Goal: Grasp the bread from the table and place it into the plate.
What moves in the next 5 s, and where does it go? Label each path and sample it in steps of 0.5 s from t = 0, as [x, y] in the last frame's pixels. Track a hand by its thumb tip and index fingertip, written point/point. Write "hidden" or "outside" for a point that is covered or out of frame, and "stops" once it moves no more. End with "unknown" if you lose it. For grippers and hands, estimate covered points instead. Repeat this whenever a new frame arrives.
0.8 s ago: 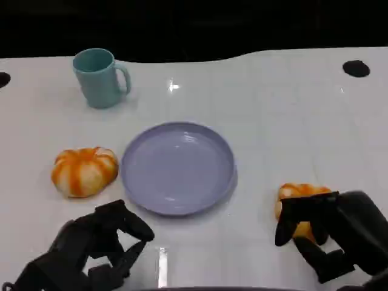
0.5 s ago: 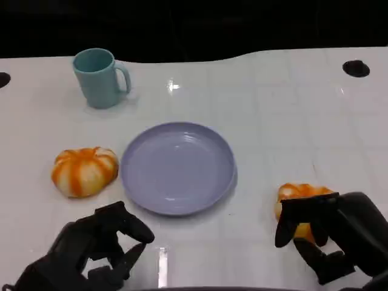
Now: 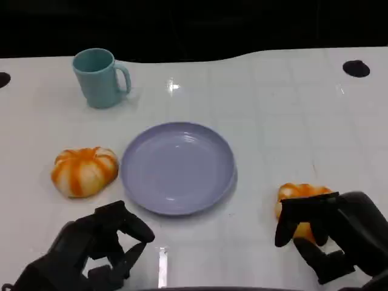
orange striped bread bun: [306, 213] [306, 213] [306, 213] [306, 213] [306, 210] [305, 197] [304, 183] [282, 165] [247, 143] [205, 145] [184, 167]
left black robot hand: [145, 244]/[153, 239] [144, 242]/[152, 237] [146, 241]/[154, 236] [147, 240]/[155, 234] [148, 239]/[156, 233] [148, 238]/[157, 233] [148, 238]/[157, 232] [149, 238]/[158, 233] [151, 239]/[160, 234] stops
right black robot hand: [295, 239]/[278, 245] [292, 235]/[269, 230] [297, 240]/[274, 218] [302, 246]/[279, 206] [305, 247]/[282, 194] [298, 227]/[281, 185] [291, 207]/[279, 175] [268, 188]/[258, 160] [233, 168]/[222, 141] [194, 171]/[179, 142] [182, 180]/[158, 141]

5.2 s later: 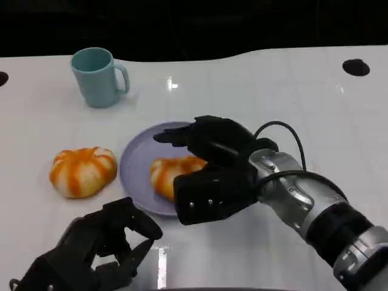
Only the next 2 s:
right black robot hand: [185, 184]/[154, 138] [186, 188]/[158, 135] [218, 201]/[193, 160] [256, 215]/[239, 208] [283, 227]/[269, 233]

